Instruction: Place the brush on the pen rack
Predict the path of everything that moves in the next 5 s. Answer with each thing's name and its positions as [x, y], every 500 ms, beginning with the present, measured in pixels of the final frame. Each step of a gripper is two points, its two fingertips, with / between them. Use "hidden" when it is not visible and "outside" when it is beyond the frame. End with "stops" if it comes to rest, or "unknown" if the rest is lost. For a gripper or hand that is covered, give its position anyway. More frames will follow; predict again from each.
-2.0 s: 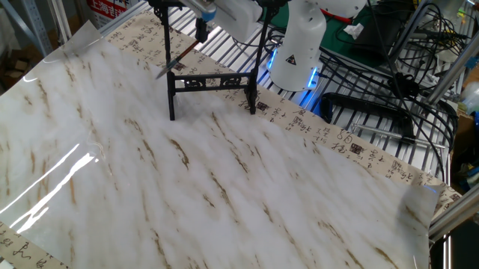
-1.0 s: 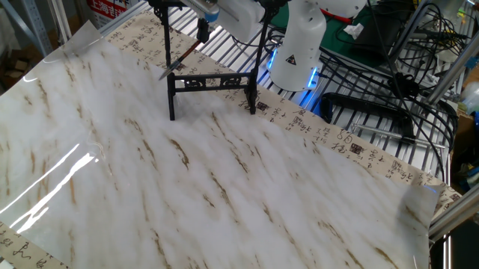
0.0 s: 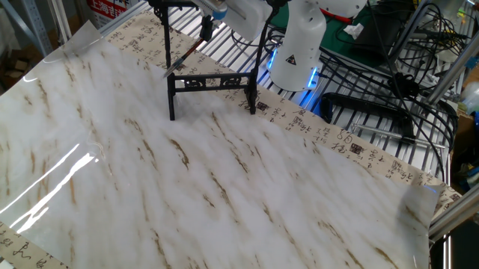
calligraphy brush with brown handle: [189, 52] [190, 52] [192, 53] [192, 52] [192, 52] [193, 54] [194, 56] [196, 57] [198, 61] [202, 64] [204, 63]
gripper: [205, 38]/[205, 38] [207, 38]/[207, 38] [207, 38]/[207, 38] [206, 39]/[206, 39] [206, 40]/[206, 40] [207, 41]/[207, 41] [209, 42]/[209, 42] [211, 43]/[211, 43] [212, 45]/[212, 45] [212, 49]/[212, 49] [214, 55]/[214, 55]

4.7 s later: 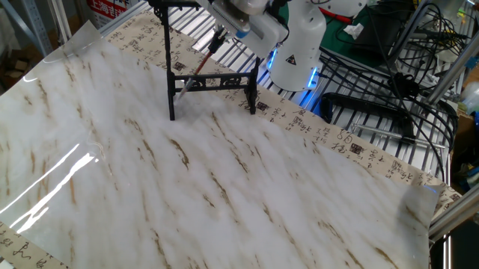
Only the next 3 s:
calligraphy brush with brown handle: [203, 64] [205, 62] [208, 60] [209, 58] [212, 57] [217, 57] [216, 58]
gripper: [213, 50]/[213, 50] [214, 55]/[214, 55] [215, 60]/[215, 60] [220, 67]/[220, 67] [217, 76]/[217, 76] [209, 84]/[209, 84] [207, 89]/[207, 89]

